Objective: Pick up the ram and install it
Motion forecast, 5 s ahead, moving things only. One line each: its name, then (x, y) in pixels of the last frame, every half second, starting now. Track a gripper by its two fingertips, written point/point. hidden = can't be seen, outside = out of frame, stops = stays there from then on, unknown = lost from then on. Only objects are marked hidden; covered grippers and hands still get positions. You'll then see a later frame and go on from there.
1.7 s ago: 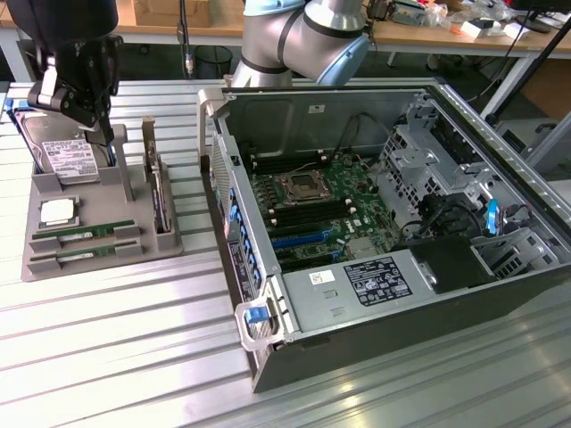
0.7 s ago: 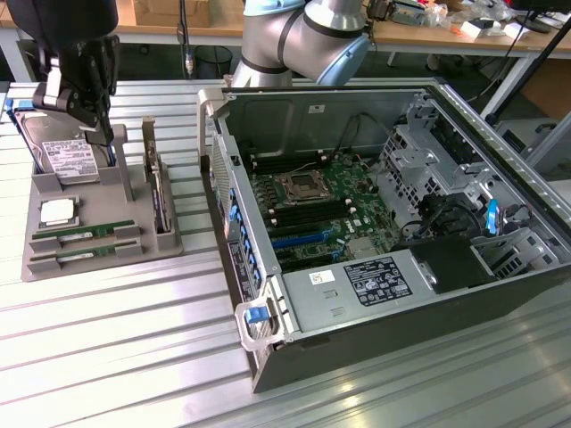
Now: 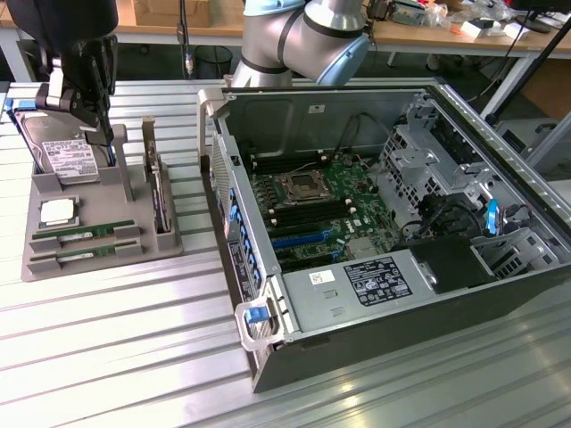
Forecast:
gripper: (101, 142)/(101, 142) (101, 143)/(101, 143) (101, 143)/(101, 143) (101, 143)/(101, 143) (101, 143)/(101, 143) (100, 143)/(100, 143) (101, 139)/(100, 148) (101, 135)/(100, 151) (102, 137)/(100, 153) (102, 140)/(101, 156) (103, 141)/(102, 158)

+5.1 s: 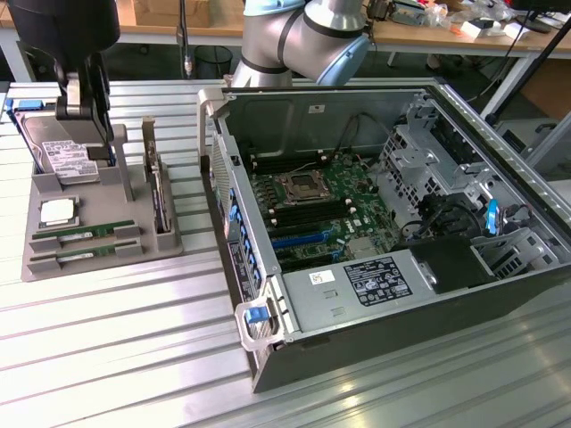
gripper: (103, 142)/(102, 158) (104, 144)/(103, 160) (105, 147)/(104, 163) (105, 149)/(104, 165) (106, 152)/(105, 168) (107, 154)/(106, 170) (107, 156)/(106, 172) (108, 158)/(107, 174) (108, 160)/(107, 176) stops

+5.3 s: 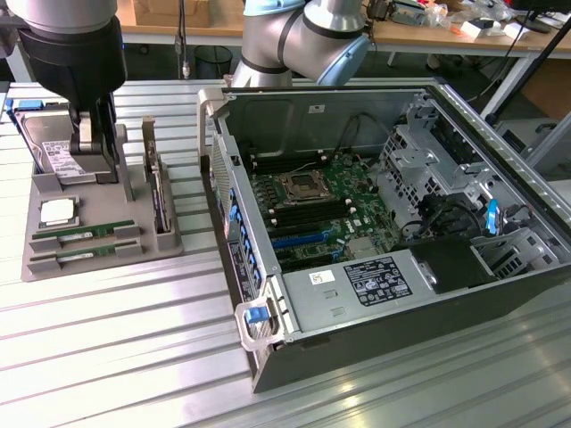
gripper: (110, 165)/(109, 181) (110, 167)/(109, 183) (111, 169)/(110, 185) (112, 172)/(111, 188) (112, 174)/(111, 190) (112, 175)/(112, 191) (113, 176)/(112, 192) (113, 178)/(113, 194) stops

